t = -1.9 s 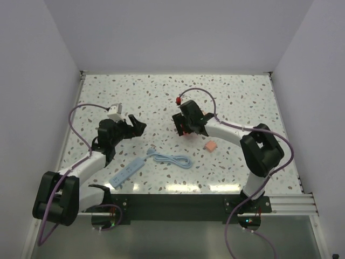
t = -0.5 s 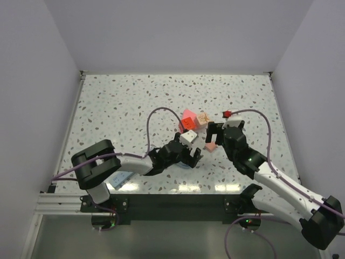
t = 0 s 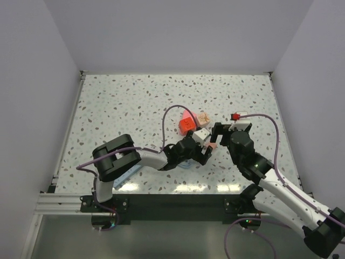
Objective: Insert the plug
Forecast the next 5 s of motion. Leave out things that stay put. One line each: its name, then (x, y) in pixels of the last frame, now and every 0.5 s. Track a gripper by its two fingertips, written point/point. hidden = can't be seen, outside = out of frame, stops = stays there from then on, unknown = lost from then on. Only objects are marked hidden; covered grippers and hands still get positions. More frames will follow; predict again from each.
small salmon-pink plug: (211, 146) hidden hidden hidden (183, 128) (180, 123) (182, 125) (184, 125) (187, 123) (189, 123) (184, 132)
robot's left gripper: (198, 143)/(211, 154) (201, 142)/(214, 153) (208, 143)/(216, 149) (193, 142)/(200, 147) (179, 126)/(187, 128) (175, 122)/(181, 118) (181, 126)/(186, 121) (181, 126)/(185, 121) (179, 129)/(182, 124) (169, 133)/(176, 122) (143, 141)/(159, 142)
robot's right gripper: (213, 128)/(233, 127) (215, 127)/(236, 128) (216, 128)/(236, 128) (216, 128)/(237, 128) (208, 127)/(226, 126) (183, 130)/(197, 126) (176, 131)/(191, 126) (177, 128)/(184, 126) (177, 131)/(182, 129) (188, 128)/(194, 127) (179, 139)/(184, 135)

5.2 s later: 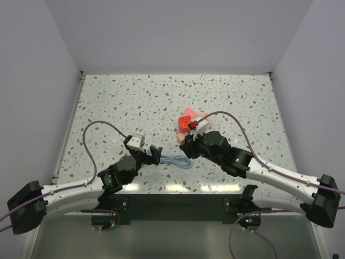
small salmon-pink plug: (182, 138) (189, 141) (189, 141) (191, 139) (190, 136) (190, 134) (185, 135) (173, 132) (167, 134) (168, 140) (170, 144)
light blue power strip: hidden hidden (127, 173) (127, 173) (127, 172) (142, 158) (153, 149) stops
light blue coiled cord: (171, 160) (171, 160) (171, 160) (171, 157) (164, 140) (166, 122) (174, 115) stops
robot's left gripper: (144, 142)/(161, 147) (165, 148)/(176, 163) (170, 147)/(180, 163) (179, 151)/(182, 156) (165, 135)/(166, 136) (171, 107)/(172, 107) (162, 108)/(178, 109) (146, 114)/(161, 121) (133, 135)/(149, 136) (138, 148)/(152, 148) (144, 153)/(158, 156)
robot's right gripper: (180, 146)/(185, 142) (188, 148)/(192, 145) (188, 148)/(193, 145) (189, 146)/(194, 143) (188, 144)/(193, 140) (190, 140)/(196, 137) (185, 144)/(189, 140) (175, 138)/(177, 133) (169, 139)/(172, 135) (173, 147)/(176, 143) (170, 147)/(174, 144)

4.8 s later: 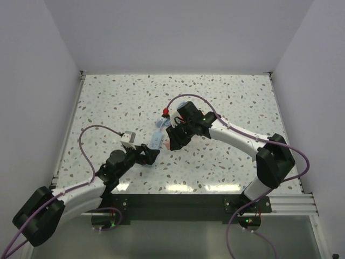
small salmon-pink plug: (169, 145) (171, 142) (174, 143) (177, 146) (172, 145) (168, 148) (165, 151) (164, 151) stops
light blue power strip: (154, 148) (156, 148) (164, 148) (166, 149) (166, 150) (165, 151) stops
light blue coiled cord: (174, 115) (174, 115) (180, 114) stops
robot's left gripper: (145, 147)/(159, 150) (145, 152)/(160, 156) (159, 150)/(167, 153) (160, 150)/(168, 154) (148, 156)/(164, 162) (143, 156)/(158, 156) (134, 162)/(150, 159) stops
robot's right gripper: (171, 148)/(175, 145) (172, 146)/(176, 143) (176, 147)/(180, 143) (181, 152)/(184, 149) (172, 148)/(176, 144) (173, 151)/(175, 147) (169, 155)/(171, 150) stops

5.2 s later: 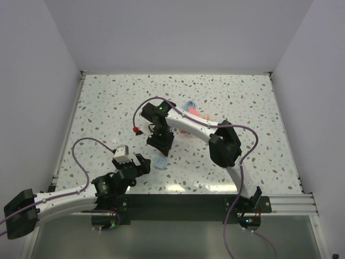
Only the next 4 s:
robot's left gripper: (133, 162)/(149, 159) (133, 162)/(149, 160) (133, 162)/(149, 160) (134, 162)/(150, 160) (134, 162)/(150, 160) (134, 162)/(150, 160) (134, 160)/(151, 159) (131, 151)/(149, 149) (124, 140)/(143, 136)
robot's right gripper: (166, 155)/(168, 150) (166, 155)/(168, 150) (165, 155)/(167, 150) (166, 156)/(168, 151) (163, 154)/(165, 150) (162, 156)/(165, 151) (158, 153)/(164, 146) (162, 145)/(175, 130) (206, 124)/(225, 120)

